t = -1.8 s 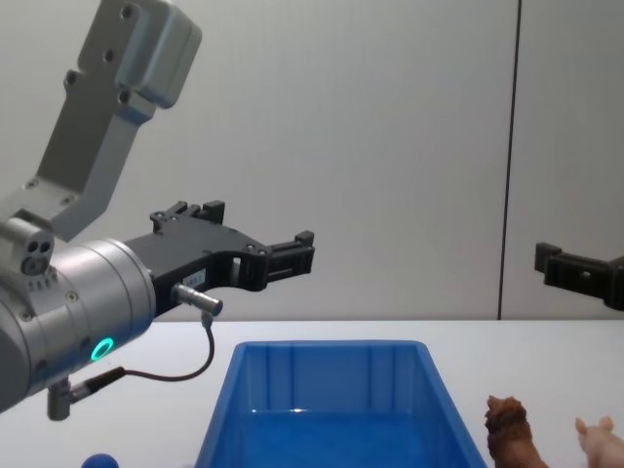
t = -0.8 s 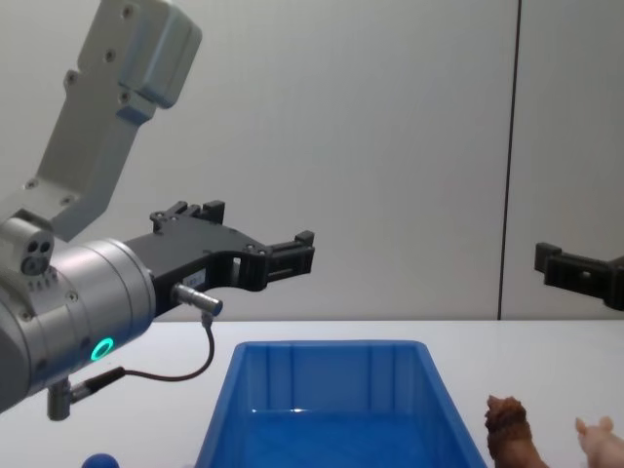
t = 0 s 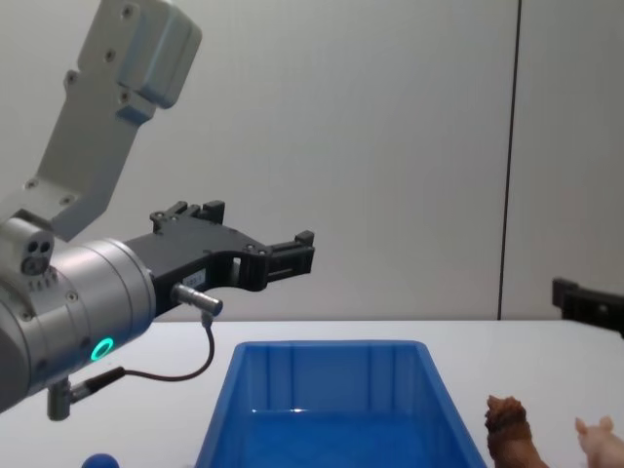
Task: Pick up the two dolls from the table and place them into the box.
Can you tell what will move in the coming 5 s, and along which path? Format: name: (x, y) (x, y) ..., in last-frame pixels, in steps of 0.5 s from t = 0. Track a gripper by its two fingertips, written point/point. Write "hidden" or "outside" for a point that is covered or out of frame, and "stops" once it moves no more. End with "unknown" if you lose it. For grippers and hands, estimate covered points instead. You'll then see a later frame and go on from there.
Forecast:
pink toy pig: (618, 460) (618, 460) (618, 460) (618, 455) (618, 450) (599, 372) (515, 284) (388, 366) (279, 465) stops
robot's right gripper: (558, 291)/outside (605, 359)/outside (612, 428)/outside outside outside (598, 393)/outside (508, 290)/(539, 279) (389, 284)/(431, 273) (350, 303)/(425, 289) (417, 301)/(495, 287) (481, 361)/(563, 342)

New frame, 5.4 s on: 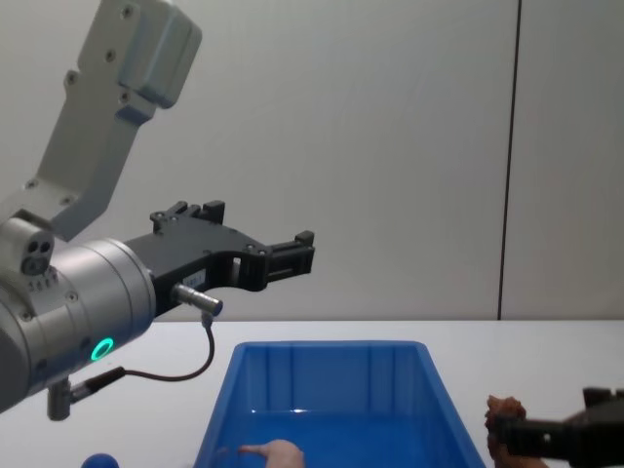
brown toy lion: (519, 452) (519, 452) (519, 452) (524, 453) (511, 412) (487, 320) (428, 295) (371, 383) (338, 436) stops
robot's left gripper: (221, 214)/(304, 244) (221, 214)/(304, 244) (220, 214)/(304, 244) (221, 214)/(304, 244) (221, 214)/(304, 244) (221, 214)/(304, 244) (221, 214)/(304, 244) (221, 214)/(304, 244) (221, 214)/(304, 244) (219, 216)/(302, 245) (164, 236)/(249, 264)
robot's right gripper: (503, 428)/(587, 403) outside/(588, 445) outside/(578, 459) outside (509, 448)/(537, 439) (482, 333)/(509, 326) (418, 308)/(444, 301) (365, 352)/(426, 333) (413, 345)/(493, 323) (487, 326)/(572, 308) (513, 319)/(601, 302)

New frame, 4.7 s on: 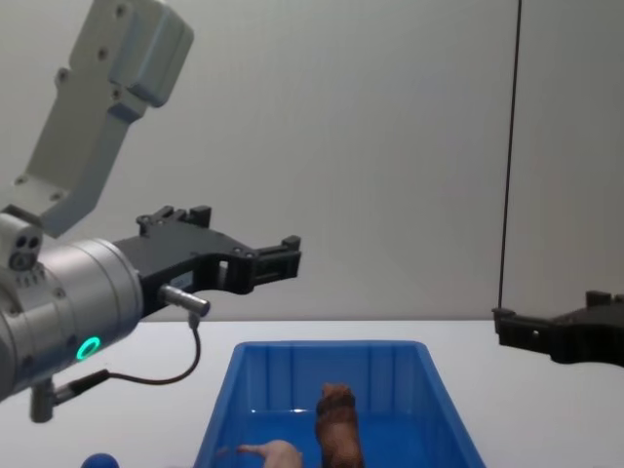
blue rubber duck: (105, 466) (105, 466) (105, 466) (105, 466) hidden (103, 466) (113, 439) (126, 403) (199, 300) (276, 293) (292, 429)
robot's left gripper: (206, 220)/(290, 249) (126, 256)/(213, 284) (81, 319)/(170, 345) (89, 374)/(174, 401) (83, 422)/(164, 449) (81, 464)/outside (86, 457)/(113, 464) (114, 379)/(133, 384) (197, 268)/(210, 272) (265, 234)/(297, 243) (270, 227)/(344, 245)
robot's right gripper: (501, 322)/(588, 304) (517, 318)/(606, 302) (522, 317)/(610, 300) stops

